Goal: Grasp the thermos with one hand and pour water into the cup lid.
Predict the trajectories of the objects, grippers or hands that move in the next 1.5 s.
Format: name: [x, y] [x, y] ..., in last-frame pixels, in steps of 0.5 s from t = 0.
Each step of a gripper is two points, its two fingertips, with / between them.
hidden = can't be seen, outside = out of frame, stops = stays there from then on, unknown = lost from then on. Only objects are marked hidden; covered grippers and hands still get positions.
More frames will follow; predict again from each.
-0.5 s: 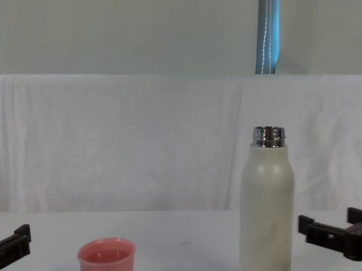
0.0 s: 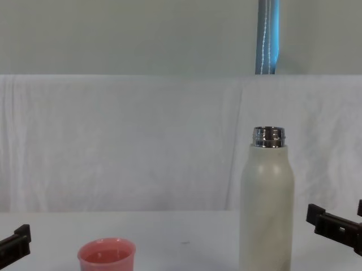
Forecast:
robot's right gripper: [310, 204]/[359, 202] [296, 223]/[345, 211] [298, 234]/[348, 221] [298, 234]/[348, 220]

